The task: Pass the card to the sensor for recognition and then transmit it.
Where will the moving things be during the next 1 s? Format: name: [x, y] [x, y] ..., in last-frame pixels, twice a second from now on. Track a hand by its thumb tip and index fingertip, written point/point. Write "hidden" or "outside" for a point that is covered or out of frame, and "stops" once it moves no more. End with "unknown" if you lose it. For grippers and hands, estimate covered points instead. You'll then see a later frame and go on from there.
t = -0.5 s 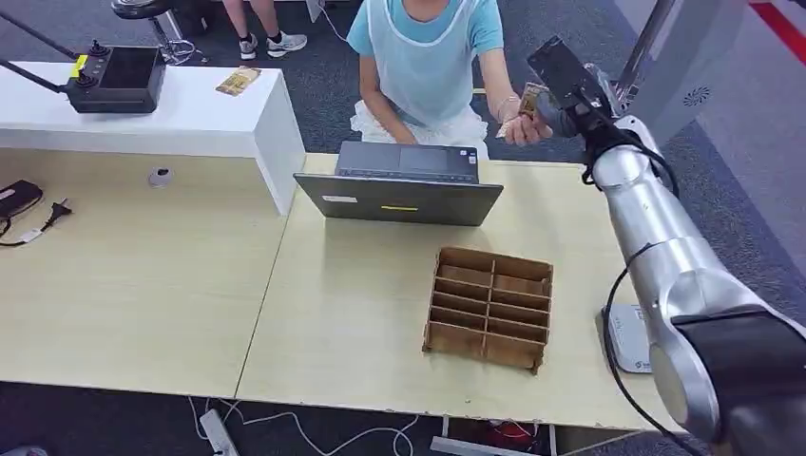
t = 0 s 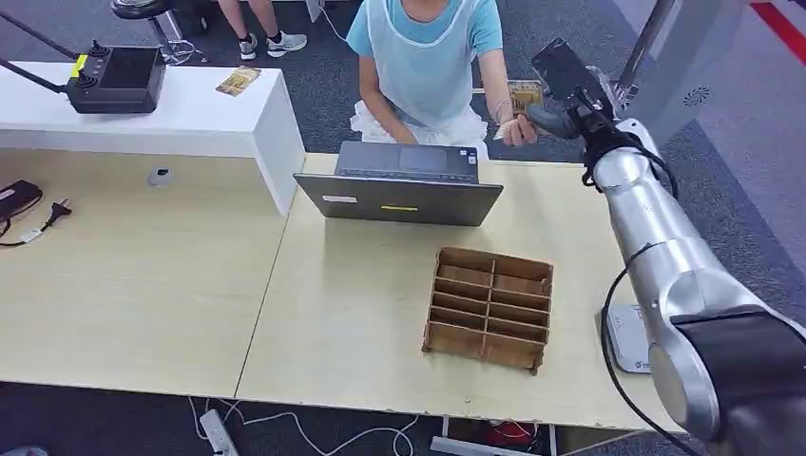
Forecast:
right robot hand: [529, 111]/[548, 81] [547, 87]/[595, 48] [563, 94]/[620, 59]

